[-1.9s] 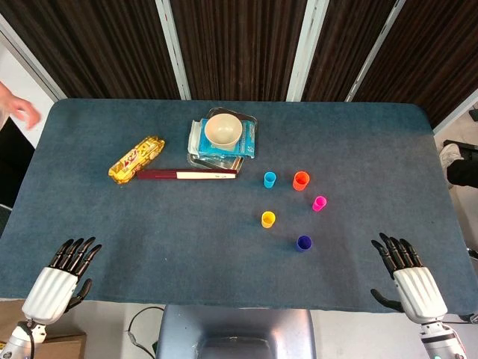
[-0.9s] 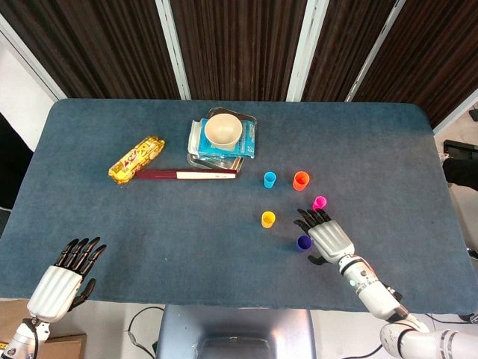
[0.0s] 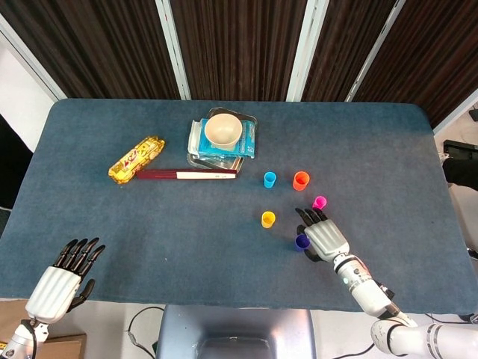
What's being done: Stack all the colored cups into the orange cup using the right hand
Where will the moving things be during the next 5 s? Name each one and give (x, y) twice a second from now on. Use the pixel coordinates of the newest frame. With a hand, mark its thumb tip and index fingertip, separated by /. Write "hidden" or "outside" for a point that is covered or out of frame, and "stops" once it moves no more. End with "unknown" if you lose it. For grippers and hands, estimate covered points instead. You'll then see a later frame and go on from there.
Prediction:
dark blue cup: (301, 243) (309, 219) (312, 174) (304, 174) (301, 178) hidden (301, 180) stops
yellow cup: (268, 219) (268, 219) (268, 219) (268, 219) (268, 219) (268, 219) (268, 219) (268, 218) (268, 214) (294, 182) (304, 170)
right robot hand: (305, 250)/(299, 233) (311, 227)/(308, 210) (313, 182)/(313, 164) (305, 180)/(306, 164) (301, 185)/(300, 162) (289, 204)/(281, 172) (275, 229)/(264, 202) (271, 227)/(265, 210) (270, 221)/(266, 204) (295, 189)/(295, 173) (305, 178)/(306, 161)

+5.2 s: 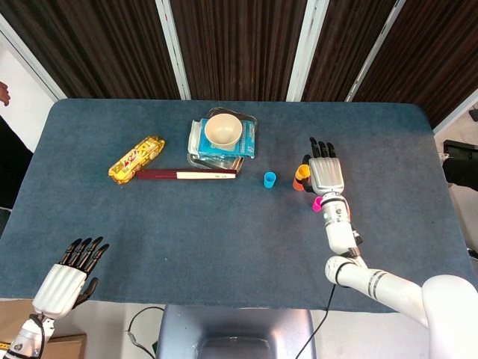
light blue cup: (270, 179) (270, 179) (270, 179) (270, 179) (270, 179) (270, 179) (270, 177) (297, 169) (310, 171) (305, 173) (302, 176)
right robot hand: (303, 179)/(305, 163) (303, 183)/(304, 161) (295, 186)/(294, 157) (278, 187)/(276, 166) (266, 187)/(265, 171) (267, 185)/(267, 171) (267, 183)/(267, 169) (295, 176)/(296, 161) (307, 177)/(308, 162) (302, 179)/(303, 165) (301, 182)/(301, 160)

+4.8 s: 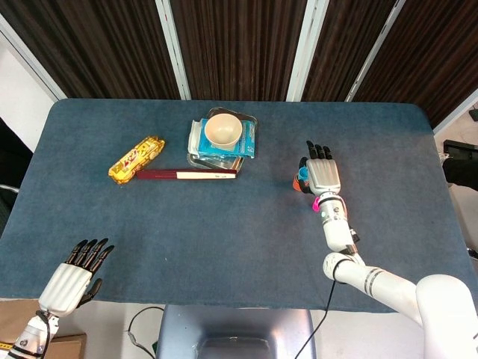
pink cup: (319, 203) (319, 203) (319, 203) (319, 203) (319, 203) (319, 203) (318, 203) (314, 183) (307, 172) (303, 175) (301, 178)
right robot hand: (300, 180)/(301, 166) (302, 185)/(300, 151) (326, 217)/(317, 184) (324, 210)/(318, 189) (320, 209)/(316, 192) (318, 210)/(315, 196) (318, 209)/(316, 195) (314, 190)/(313, 176) (307, 178)/(307, 164) (305, 181)/(305, 157) (305, 183)/(305, 149)

